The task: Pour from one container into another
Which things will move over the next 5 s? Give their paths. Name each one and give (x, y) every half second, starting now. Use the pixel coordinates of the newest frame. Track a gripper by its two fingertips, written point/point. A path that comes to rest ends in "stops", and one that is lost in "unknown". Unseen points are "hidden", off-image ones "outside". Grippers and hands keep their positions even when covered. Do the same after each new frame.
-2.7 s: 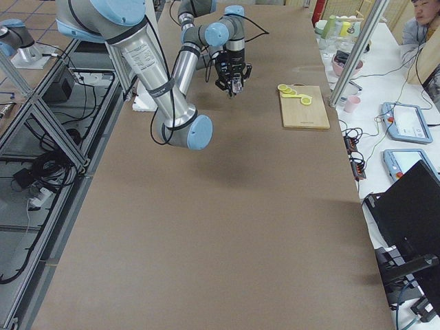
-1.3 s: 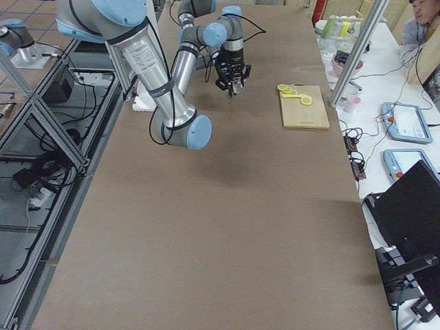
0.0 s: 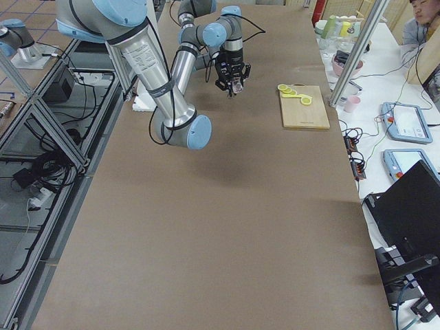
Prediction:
clear glass cup: (237, 87) (237, 87) (236, 86) (235, 85) (235, 82) (236, 77) (239, 75) (249, 86) (259, 98) hidden hidden
metal jigger: (231, 90) (231, 90) (231, 90) (231, 90) (231, 90) (231, 90) (231, 90) hidden hidden (261, 69) (265, 63)
robot's left gripper: (236, 94)/(232, 95) (236, 94)/(232, 95) (236, 94)/(232, 95) (236, 94)/(232, 95) (236, 94)/(232, 95) (236, 94)/(232, 95) (236, 94)/(232, 95) (241, 91)/(238, 92) (254, 84)/(250, 85) (266, 75)/(262, 76) (274, 64)/(271, 66)
robot's right gripper: (232, 89)/(241, 87) (231, 90)/(240, 87) (231, 90)/(240, 88) (231, 88)/(240, 86) (228, 85)/(237, 83) (231, 80)/(241, 80) (236, 77)/(246, 77) (242, 85)/(252, 86) (253, 94)/(264, 96) (265, 115)/(277, 117) (270, 137)/(282, 138)

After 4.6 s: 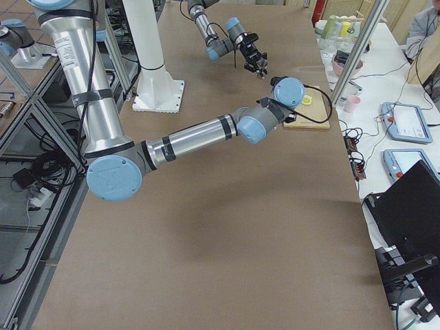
clear glass cup: hidden hidden hidden hidden (293, 158) (289, 154) (281, 152) hidden hidden hidden hidden
metal jigger: (261, 69) (266, 61) (269, 55) (270, 54) (271, 53) (271, 53) (272, 52) (271, 50) (269, 47) (265, 45) (259, 44)
robot's left gripper: (268, 72)/(264, 74) (274, 62)/(272, 64) (274, 57)/(271, 59) (274, 58)/(271, 60) (275, 58)/(272, 60) (276, 57)/(273, 59) (277, 56)/(274, 58) (275, 54)/(272, 56) (273, 54)/(270, 55) (265, 48)/(264, 50) (261, 46)/(260, 49)
robot's right gripper: (266, 120)/(278, 122) (271, 141)/(283, 143) (271, 160)/(283, 162) (278, 162)/(290, 164) (288, 157)/(300, 160) (288, 148)/(299, 152) (280, 145)/(289, 151) (267, 152)/(276, 159) (253, 160)/(262, 166) (254, 162)/(263, 168) (259, 162)/(267, 168)

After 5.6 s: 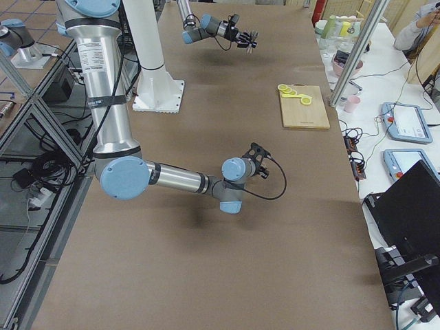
clear glass cup: (254, 174) (255, 176) (257, 175) (258, 174) (260, 173) (262, 173) (263, 173) (263, 173) hidden hidden hidden
metal jigger: (252, 43) (250, 46) (251, 49) (252, 53) (251, 55) (251, 57) (250, 58) stops
robot's left gripper: (257, 44)/(256, 46) (256, 46)/(255, 48) (256, 49)/(255, 51) (256, 54)/(256, 55) (256, 59)/(256, 61) (256, 58)/(256, 60) (255, 57)/(255, 59) (254, 59)/(254, 61) stops
robot's right gripper: (258, 163)/(265, 169) (258, 165)/(266, 171) (261, 164)/(269, 170) (260, 165)/(268, 170) (260, 165)/(268, 170) (256, 162)/(270, 171) (255, 162)/(270, 172) (259, 163)/(274, 174) (267, 164)/(283, 176) (275, 168)/(291, 181) (286, 170)/(299, 187)

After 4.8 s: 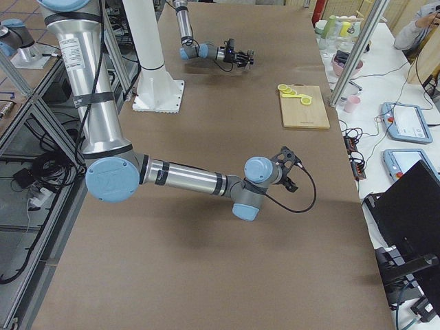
robot's left gripper: (253, 60)/(253, 62) (253, 61)/(253, 63) (252, 61)/(252, 63) (252, 61)/(252, 64) (252, 61)/(252, 64) (252, 60)/(252, 65) (249, 57)/(249, 66) (245, 57)/(245, 66) (238, 55)/(237, 64) (234, 47)/(232, 56) (235, 34)/(233, 43)
robot's right gripper: (280, 169)/(295, 185) (290, 173)/(301, 192) (292, 185)/(296, 206) (283, 198)/(280, 219) (279, 206)/(275, 227) (280, 208)/(274, 230) (279, 210)/(273, 231) (280, 205)/(275, 227) (277, 206)/(279, 229) (275, 208)/(277, 231) (274, 209)/(277, 232)

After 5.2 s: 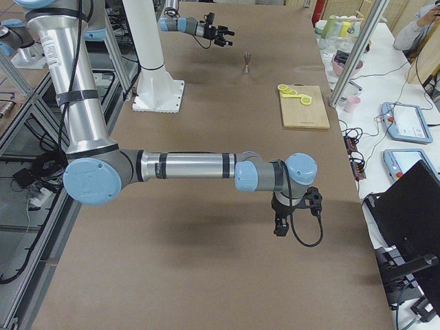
robot's left gripper: (235, 31)/(234, 40) (243, 30)/(241, 38) (258, 28)/(257, 36) (268, 25)/(267, 32) (271, 23)/(269, 29) (263, 23)/(259, 28) (256, 12)/(252, 17) (248, 1)/(246, 6) outside/(243, 2) outside/(239, 0) outside/(239, 1)
robot's right gripper: (274, 209)/(276, 232) (274, 210)/(276, 233) (266, 215)/(267, 239) (240, 219)/(239, 243) stops

